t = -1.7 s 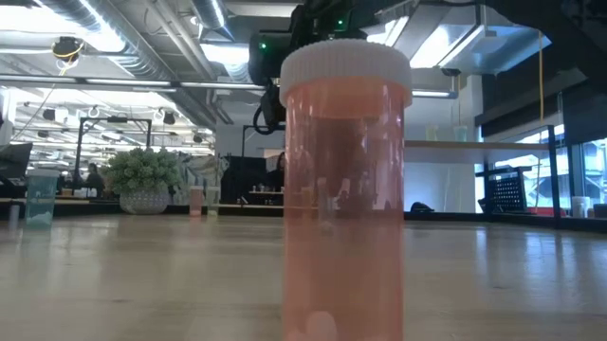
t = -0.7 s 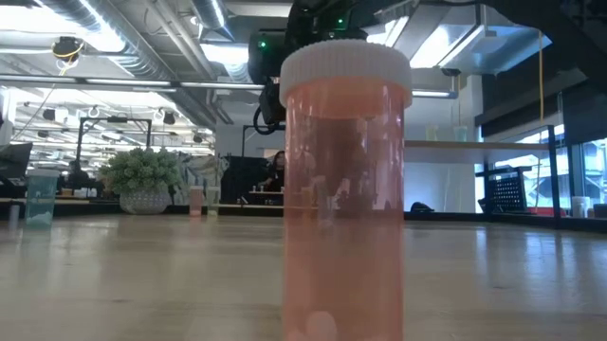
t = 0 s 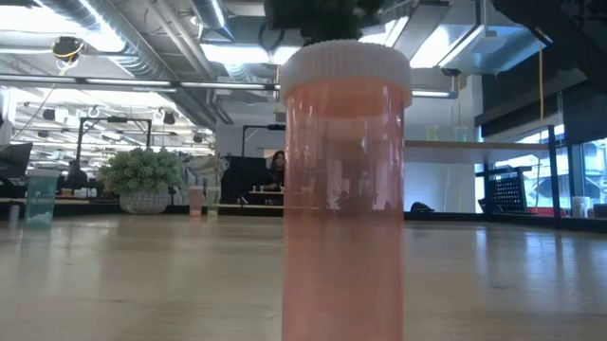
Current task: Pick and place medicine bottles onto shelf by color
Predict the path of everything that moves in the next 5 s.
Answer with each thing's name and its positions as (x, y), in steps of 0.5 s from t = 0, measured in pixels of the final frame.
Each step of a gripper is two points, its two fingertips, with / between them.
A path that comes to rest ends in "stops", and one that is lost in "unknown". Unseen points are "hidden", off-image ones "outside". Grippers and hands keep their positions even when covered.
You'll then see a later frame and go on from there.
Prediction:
teal medicine bottle: (336, 125) (344, 71) (352, 17) (399, 25) (459, 57) (476, 90) (477, 116) (472, 127) stops
robot's right gripper: (327, 93)/(321, 101) (343, 49)/(340, 58) (362, 8)/(361, 15) (403, 9)/(401, 15) (463, 46)/(464, 49) (479, 84)/(482, 85) (479, 113)/(483, 113) (472, 124)/(476, 123) (472, 125)/(476, 125) (468, 125)/(473, 125) (472, 134)/(477, 133)

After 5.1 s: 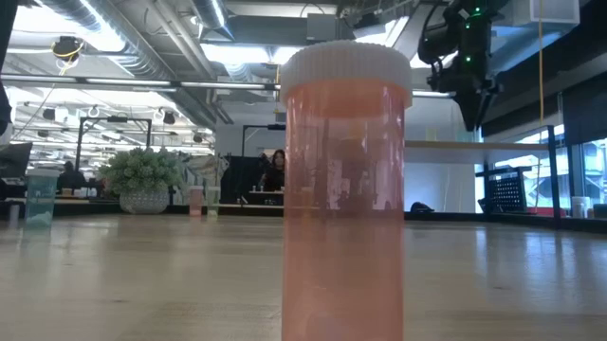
robot's left gripper: outside outside outside outside outside outside (270, 8)/outside (216, 11)/outside outside outside outside
robot's right gripper: (471, 132)/(475, 132) (471, 133)/(476, 133) (470, 133)/(477, 132) (477, 132)/(483, 130) (479, 127)/(486, 125) (476, 88)/(483, 90) outside/(446, 4) outside outside outside outside

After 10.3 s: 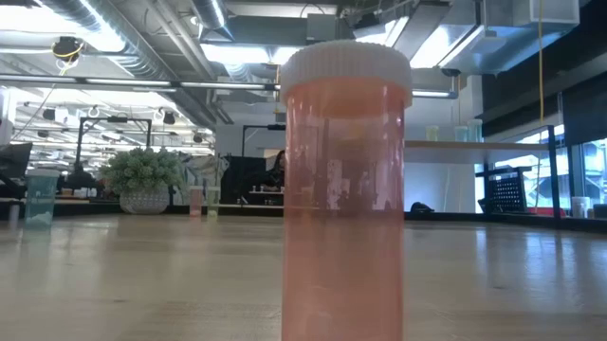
yellow medicine bottle: hidden hidden hidden hidden hidden hidden hidden hidden (466, 21) (460, 39) (448, 87)
robot's right gripper: outside outside outside outside outside outside outside outside (471, 10)/(479, 19) (453, 29)/(464, 34) (438, 80)/(447, 82)

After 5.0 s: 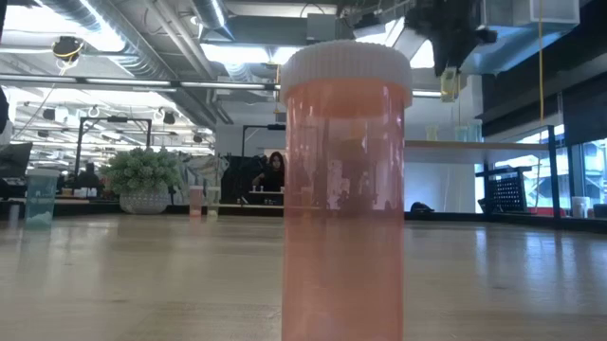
yellow medicine bottle: (449, 84) (442, 119) (439, 126) (440, 129) (437, 129) (438, 129) (437, 129) (437, 129) (442, 130) stops
robot's right gripper: (440, 77)/(449, 79) (434, 113)/(441, 114) (431, 116)/(437, 117) (429, 124)/(435, 125) (429, 124)/(436, 125) (431, 125)/(437, 125) (430, 124)/(436, 125) (430, 124)/(437, 125) (436, 125)/(443, 124) (439, 115)/(446, 114) (436, 69)/(443, 71)

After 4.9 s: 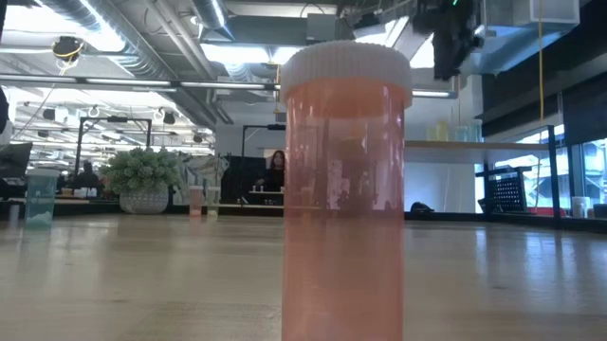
robot's right gripper: (438, 80)/(445, 81) outside outside outside outside outside outside outside outside outside outside

